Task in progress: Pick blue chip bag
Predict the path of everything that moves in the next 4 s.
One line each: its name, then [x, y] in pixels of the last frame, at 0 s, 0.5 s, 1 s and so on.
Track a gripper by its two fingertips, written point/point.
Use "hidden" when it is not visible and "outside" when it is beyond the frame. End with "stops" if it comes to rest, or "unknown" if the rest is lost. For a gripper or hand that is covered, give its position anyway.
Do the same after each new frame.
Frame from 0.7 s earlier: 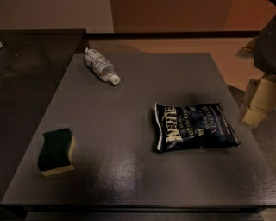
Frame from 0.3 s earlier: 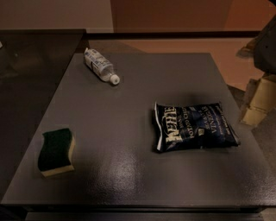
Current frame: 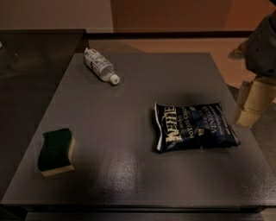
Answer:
blue chip bag: [194, 127] [194, 127] [194, 127] [194, 127] [194, 127] [194, 129] [191, 125] [187, 115] [189, 98]
robot gripper: [241, 128]/[231, 56] [230, 135]/[217, 66] [225, 143]/[210, 76] [223, 150]/[207, 85] [220, 158]/[204, 95] [213, 151]/[202, 111] [209, 140]/[202, 113] [207, 127]/[202, 105] [209, 112]/[205, 88]

